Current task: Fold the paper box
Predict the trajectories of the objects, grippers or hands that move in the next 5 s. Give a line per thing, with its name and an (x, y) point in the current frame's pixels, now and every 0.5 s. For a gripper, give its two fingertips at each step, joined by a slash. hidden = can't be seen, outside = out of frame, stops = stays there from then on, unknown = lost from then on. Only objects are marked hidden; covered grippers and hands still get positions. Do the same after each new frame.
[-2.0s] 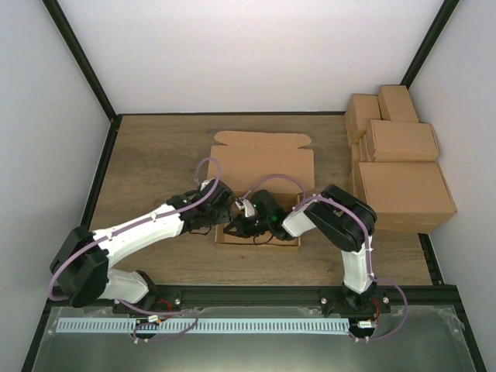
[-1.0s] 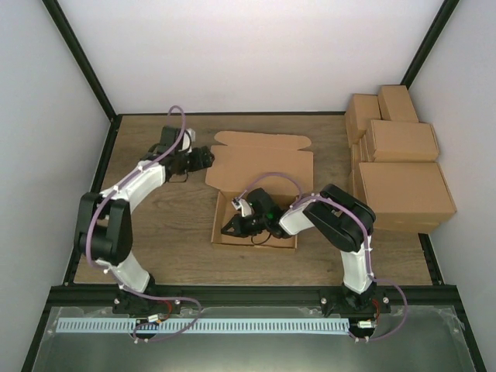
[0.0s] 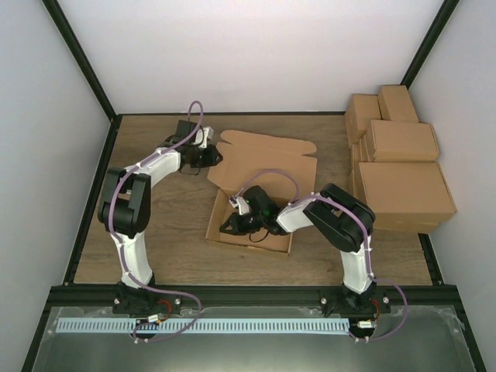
brown cardboard box: (258, 191) (259, 184) (257, 183) (255, 179) (254, 179) (256, 181) (261, 180) (257, 173) (261, 172) (265, 174) (266, 175)
robot's left gripper: (217, 158)/(221, 157) (217, 156)/(217, 156) (211, 168)/(211, 168) (210, 175)/(210, 175) (208, 179)/(208, 179) (211, 184)/(211, 184) (217, 182)/(217, 183) (210, 166)/(210, 166) (215, 166)/(216, 166) (220, 168)/(220, 168) (221, 167)/(221, 167)
robot's right gripper: (220, 230)/(221, 230) (219, 229)/(219, 229) (219, 231)/(219, 231) (220, 228)/(220, 228) (215, 217)/(215, 217) (215, 216)/(215, 216) (222, 215)/(222, 215) (215, 196)/(215, 196) (221, 200)/(221, 200) (226, 198)/(227, 198) (258, 181)/(263, 180)

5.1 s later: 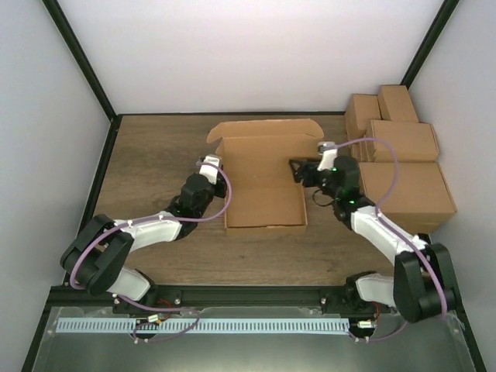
brown cardboard box: (266, 175) (266, 175) (266, 175) (262, 177) (260, 180) (254, 185) (253, 188) stops
robot's left gripper: (221, 166)/(222, 166) (222, 165)/(222, 166) (222, 165)/(222, 165) (221, 166)/(221, 166) (223, 167)/(230, 168) (204, 168)/(225, 170) (192, 166)/(212, 170) (196, 170)/(213, 171) (175, 185)/(200, 180) (183, 194)/(207, 190) (191, 182)/(207, 181)
robot's right gripper: (289, 161)/(307, 161) (304, 146)/(324, 145) (305, 145)/(310, 144) (303, 150)/(305, 150) (303, 159)/(305, 158) (299, 162)/(300, 161) (295, 160)/(296, 160) stops

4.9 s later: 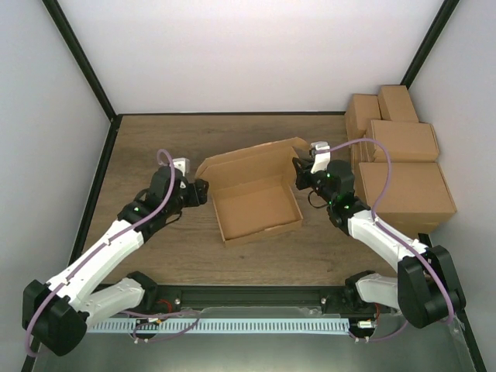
brown cardboard box: (253, 190) (250, 191) (250, 191) (251, 190) (253, 190) (254, 196) (253, 202) stops
robot's left gripper: (189, 185)/(207, 184) (202, 181)/(207, 181) (212, 172)/(213, 172) (211, 180)/(211, 180) (212, 179)/(212, 179) (213, 195)/(218, 195) (184, 206)/(209, 201) (187, 188)/(208, 178) (199, 200)/(216, 189) (203, 214)/(216, 205) (204, 219)/(214, 211)
robot's right gripper: (294, 159)/(295, 159) (291, 162)/(292, 161) (290, 163)/(292, 163) (290, 166)/(292, 166) (288, 166)/(290, 167) (291, 187)/(292, 187) (291, 190)/(293, 190) (291, 194)/(293, 193) (286, 204)/(296, 203) (280, 216)/(303, 215) (300, 199)/(325, 206)

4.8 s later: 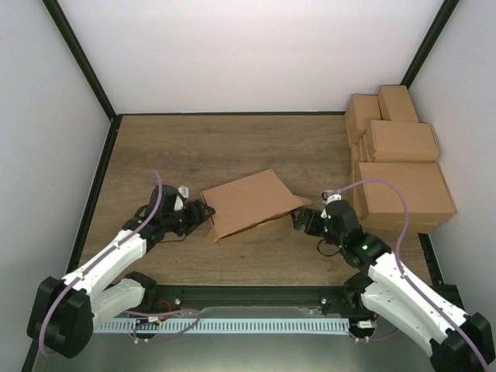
robot's left gripper: (203, 219)/(214, 211) (205, 220)/(213, 212) (207, 224)/(218, 208) (220, 226)/(225, 217) (213, 230)/(222, 221) (206, 233)/(217, 225) (210, 228)/(218, 223) (210, 205)/(220, 200) (193, 202)/(210, 196) (195, 209)/(195, 209) (209, 215)/(209, 215)
robot's right gripper: (291, 211)/(315, 215) (284, 183)/(309, 185) (275, 180)/(295, 182) (272, 185)/(285, 186) (276, 198)/(287, 200) (281, 207)/(292, 208) (281, 208)/(290, 208) (281, 213)/(292, 214) (284, 201)/(301, 203) (302, 207)/(302, 208) (292, 214)/(292, 214)

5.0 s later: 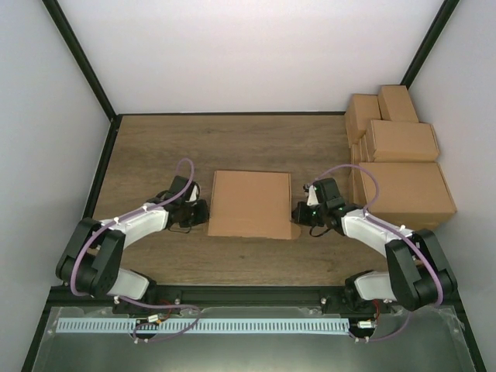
robot's left gripper: (209, 215)/(209, 215) (209, 199)/(209, 199) (202, 197)/(203, 196) (203, 198)/(204, 197) (200, 203)/(203, 201) (197, 206)/(201, 204) (184, 210)/(191, 208) (168, 196)/(180, 192) (156, 187)/(181, 183) (167, 183)/(194, 185) (178, 184)/(200, 187)
robot's right gripper: (292, 214)/(292, 214) (292, 214)/(292, 214) (292, 199)/(294, 199) (292, 199)/(295, 199) (294, 204)/(300, 205) (294, 207)/(302, 208) (296, 209)/(304, 211) (309, 206)/(319, 210) (321, 183)/(340, 189) (297, 187)/(317, 182) (296, 188)/(311, 184)

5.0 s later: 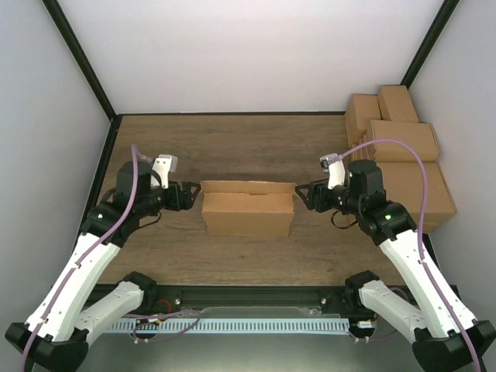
robot's left gripper: (178, 184)/(200, 187) (184, 193)/(202, 196) (186, 191)/(201, 193) (197, 190)/(200, 190) (203, 194)/(203, 194) (203, 195)/(204, 195) stops
robot's right gripper: (296, 188)/(311, 184) (292, 191)/(303, 188) (293, 196)/(303, 194) (294, 198)/(301, 196) (294, 198)/(297, 198) (295, 198)/(299, 198) (300, 197)/(300, 197) stops

